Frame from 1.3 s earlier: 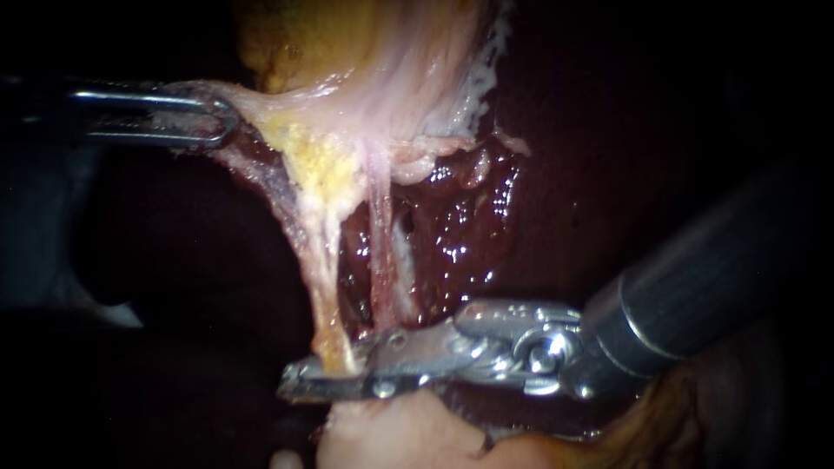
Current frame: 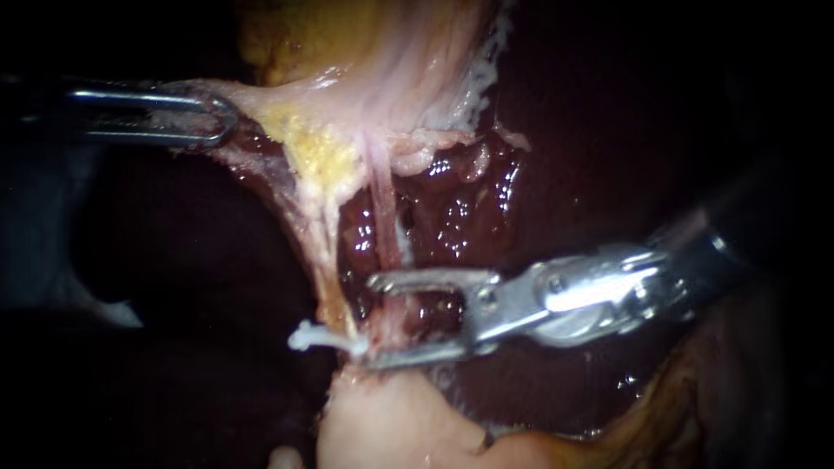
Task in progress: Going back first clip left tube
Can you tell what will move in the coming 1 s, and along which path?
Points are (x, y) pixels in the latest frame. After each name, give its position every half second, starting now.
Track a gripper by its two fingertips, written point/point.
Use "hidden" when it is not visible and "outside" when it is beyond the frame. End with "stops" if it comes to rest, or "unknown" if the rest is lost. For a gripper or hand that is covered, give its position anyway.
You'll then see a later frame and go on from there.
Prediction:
gallbladder with attached tubes: (354, 108) (354, 108) (374, 115)
left gripper: (233, 122)/(228, 113) (233, 124)/(228, 115) (274, 142)/(267, 130)
right gripper: (370, 281)/(364, 362) (487, 231)/(486, 319) (495, 224)/(496, 313)

